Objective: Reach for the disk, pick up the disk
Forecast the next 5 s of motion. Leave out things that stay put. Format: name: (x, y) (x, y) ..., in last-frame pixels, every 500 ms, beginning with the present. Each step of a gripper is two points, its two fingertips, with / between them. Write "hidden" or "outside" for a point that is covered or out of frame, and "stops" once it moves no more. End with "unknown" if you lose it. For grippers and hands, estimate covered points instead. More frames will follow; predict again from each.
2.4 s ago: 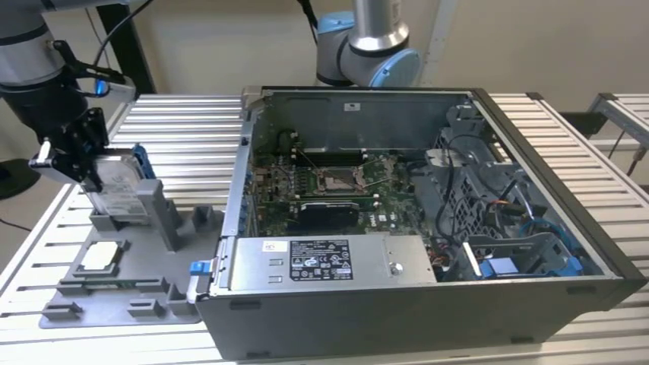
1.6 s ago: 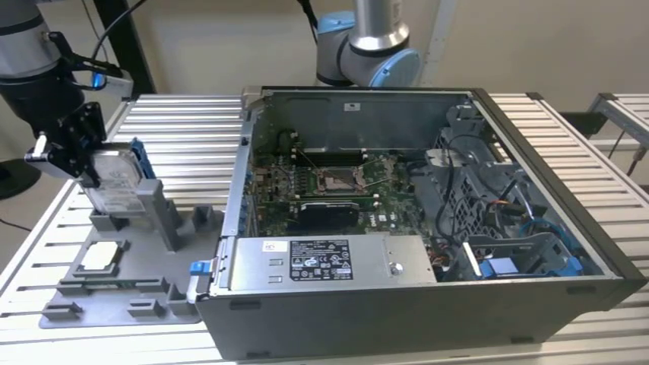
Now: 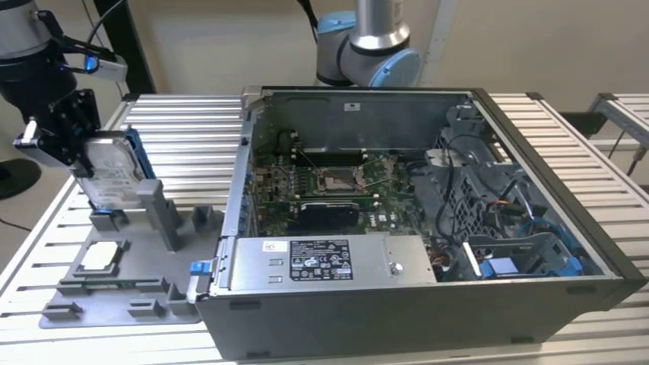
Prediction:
hard disk in blue caddy: (116, 171) (114, 168) (112, 165) (110, 161) (109, 157) (107, 153) (106, 150) (105, 147) (103, 143) (102, 139) (100, 134)
gripper: (93, 169)/(93, 169) (90, 165)/(90, 165) (88, 161)/(88, 161) (86, 158)/(86, 158) (84, 155)/(84, 155) (82, 152)/(82, 152) (81, 148)/(81, 148) (79, 145)/(79, 145) (76, 141)/(76, 141) (74, 137)/(74, 137) (71, 132)/(71, 132)

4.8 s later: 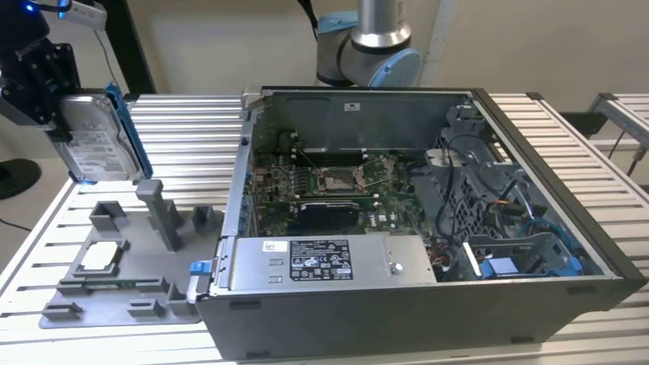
hard disk in blue caddy: (101, 136) (99, 131) (96, 125) (95, 121) (92, 117) (89, 111) (86, 106) (82, 99) (79, 92) (75, 86) (71, 78)
gripper: (72, 134)/(72, 134) (69, 128)/(69, 128) (66, 124)/(66, 124) (64, 120)/(64, 120) (61, 115)/(61, 115) (58, 111)/(58, 111) (55, 105)/(55, 105) (52, 99)/(52, 99) (47, 92)/(47, 92) (43, 84)/(43, 84) (38, 75)/(38, 75)

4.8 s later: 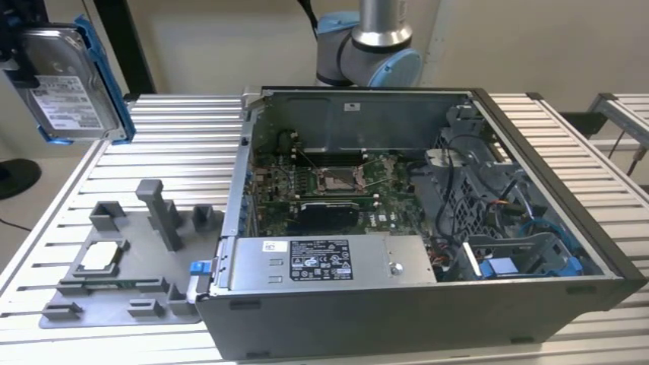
hard disk in blue caddy: (73, 82) (69, 72) (64, 63) (61, 58) (60, 56) (60, 56) (60, 55) (61, 53) (63, 51) (64, 50) (73, 50)
gripper: (40, 78)/(40, 78) (35, 70)/(35, 70) (31, 63)/(31, 63) (27, 57)/(27, 57) (27, 56)/(27, 56) (27, 56)/(27, 56) (26, 55)/(26, 55) (24, 51)/(24, 51) (27, 50)/(27, 50) (34, 50)/(34, 50) (41, 50)/(41, 50)

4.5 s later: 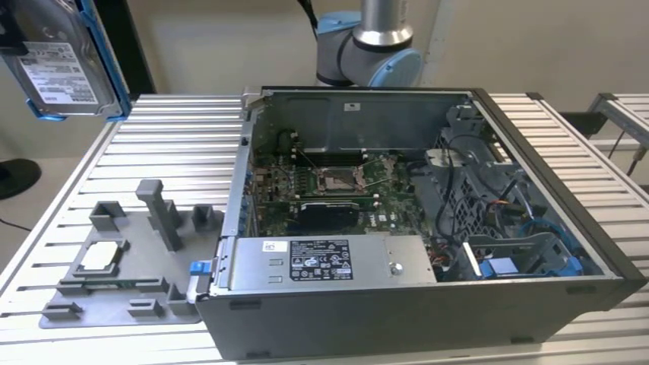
hard disk in blue caddy: (64, 50) (73, 50) (82, 50) (91, 50) (101, 50) (112, 50) (124, 50) (136, 49) (148, 49) (161, 49) (173, 49)
gripper: (34, 50)/(34, 50) (41, 50)/(41, 50) (50, 50)/(50, 50) (62, 50)/(62, 50) (73, 50)/(73, 50) (85, 50)/(85, 50) (97, 50)/(97, 50) (110, 50)/(110, 50) (126, 50)/(126, 50) (139, 50)/(139, 50) (153, 50)/(153, 50)

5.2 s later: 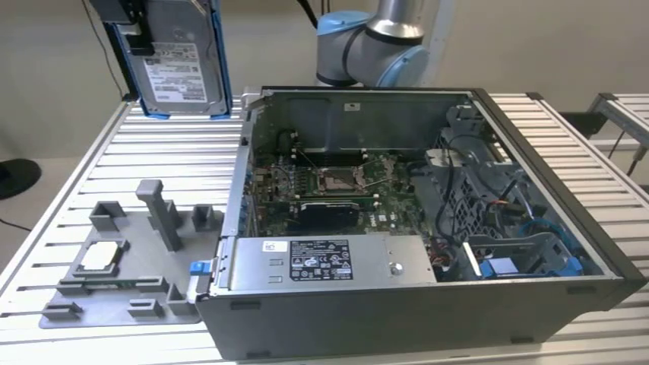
hard disk in blue caddy: (178, 49) (192, 49) (205, 49) (217, 48) (229, 48) (241, 48) (252, 48) (264, 48) (278, 48) (292, 48) (305, 48)
gripper: (159, 50)/(159, 50) (173, 50)/(173, 50) (187, 50)/(187, 50) (201, 50)/(201, 50) (214, 50)/(214, 50) (226, 50)/(226, 50) (238, 50)/(238, 50) (250, 50)/(250, 50) (265, 50)/(265, 50) (280, 49)/(280, 49) (293, 49)/(293, 49)

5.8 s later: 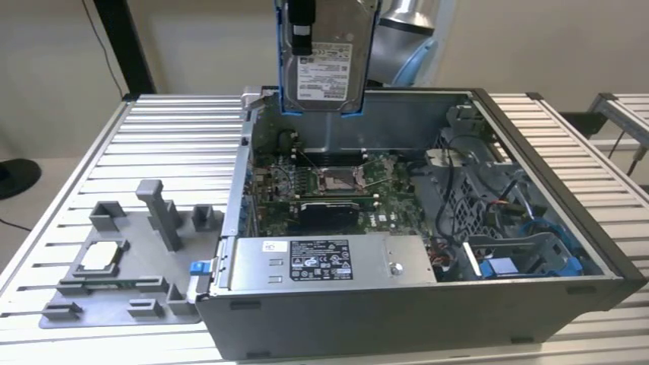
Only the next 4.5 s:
hard disk in blue caddy: (328, 48) (339, 48) (351, 48) (363, 48) (375, 48) (388, 48) (401, 48) (415, 48) (428, 48) (439, 48)
gripper: (314, 49)/(314, 49) (327, 49)/(327, 49) (339, 49)/(339, 49) (350, 49)/(350, 49) (362, 49)/(362, 49) (374, 49)/(374, 49) (387, 49)/(387, 49) (400, 49)/(400, 49) (413, 49)/(413, 49) (426, 49)/(426, 49)

